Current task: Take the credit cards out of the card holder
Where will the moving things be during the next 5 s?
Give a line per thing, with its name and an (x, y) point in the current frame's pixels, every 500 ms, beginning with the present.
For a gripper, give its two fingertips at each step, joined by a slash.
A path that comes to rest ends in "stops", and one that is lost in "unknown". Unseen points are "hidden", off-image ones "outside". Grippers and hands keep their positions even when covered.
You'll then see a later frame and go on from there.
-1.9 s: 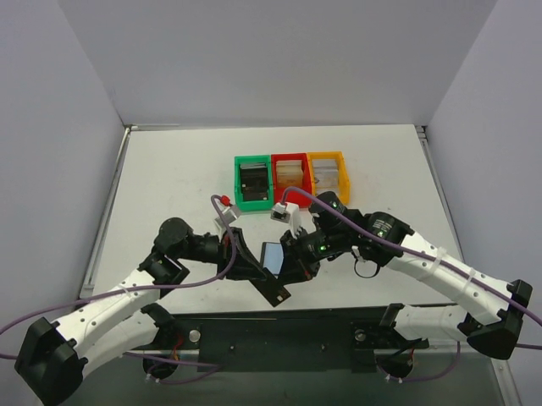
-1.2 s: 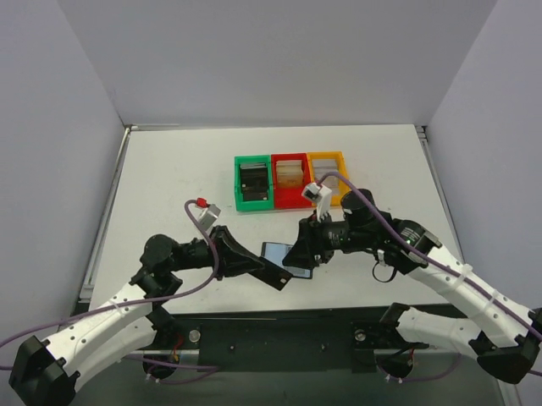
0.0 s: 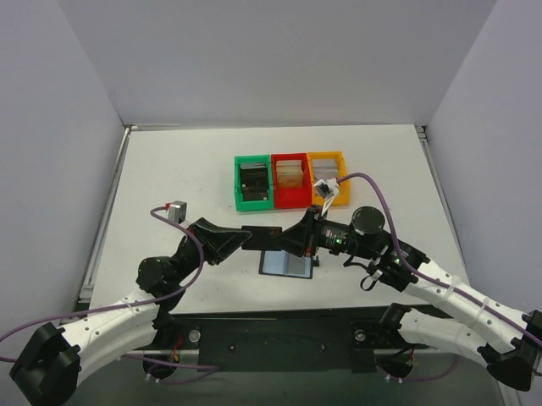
black credit card: (262, 238) (274, 241) (289, 259) (288, 276) (286, 285) (283, 285) (283, 283) (283, 283) (283, 282) (283, 282) (281, 277)
robot's left gripper: (250, 231)/(250, 231) (237, 210)/(236, 217) (249, 207)/(257, 219) (267, 238)/(269, 263) (284, 265)/(279, 283) (284, 272)/(282, 279) (284, 272)/(282, 279) (283, 275)/(282, 280) (283, 274)/(282, 280) (283, 273)/(282, 278) (283, 274)/(283, 276)
robot's right gripper: (270, 240)/(272, 238) (282, 244)/(284, 243) (297, 262)/(298, 260) (298, 277)/(298, 275) (294, 286)/(294, 283) stops

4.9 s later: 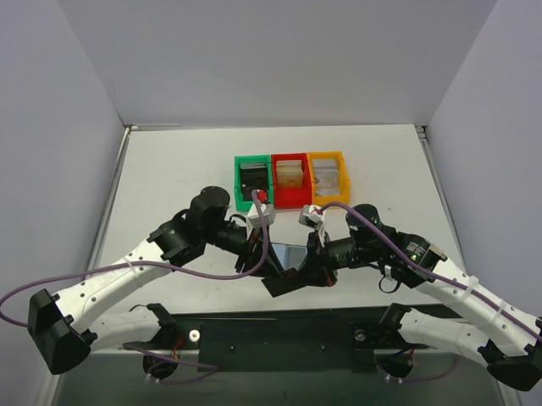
black credit card: (283, 282) (274, 253) (264, 221) (255, 186) stops
robot's left gripper: (284, 273)/(283, 276) (280, 268)/(280, 268) (265, 207)/(265, 207) (254, 182)/(254, 182) (255, 182)/(255, 182) (255, 185)/(255, 185) (255, 188)/(255, 188) (258, 188)/(258, 188) (257, 185)/(257, 185) stops
robot's right gripper: (291, 283)/(292, 280) (290, 287)/(295, 269) (307, 276)/(316, 259) (315, 283)/(323, 266) (312, 286)/(321, 270) (309, 288)/(317, 273) (308, 288)/(316, 273) stops

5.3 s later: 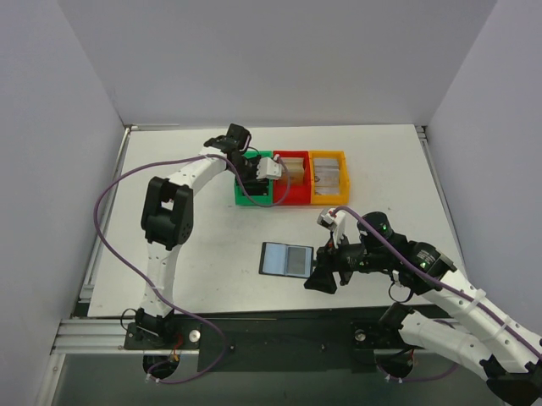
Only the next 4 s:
robot's left gripper: (256, 184)/(256, 184) (256, 182)/(256, 182) (257, 179)/(257, 179) (255, 173)/(255, 176) (257, 171)/(257, 176) (257, 170)/(257, 176) (254, 133)/(259, 153) (182, 156)/(214, 157) (176, 227)/(202, 216)
robot's right gripper: (305, 285)/(314, 270) (305, 284)/(314, 270) (305, 284)/(314, 270) (305, 284)/(314, 270) (305, 284)/(314, 270) (305, 284)/(314, 270) (305, 284)/(314, 270) (310, 267)/(325, 255) (329, 240)/(351, 235)

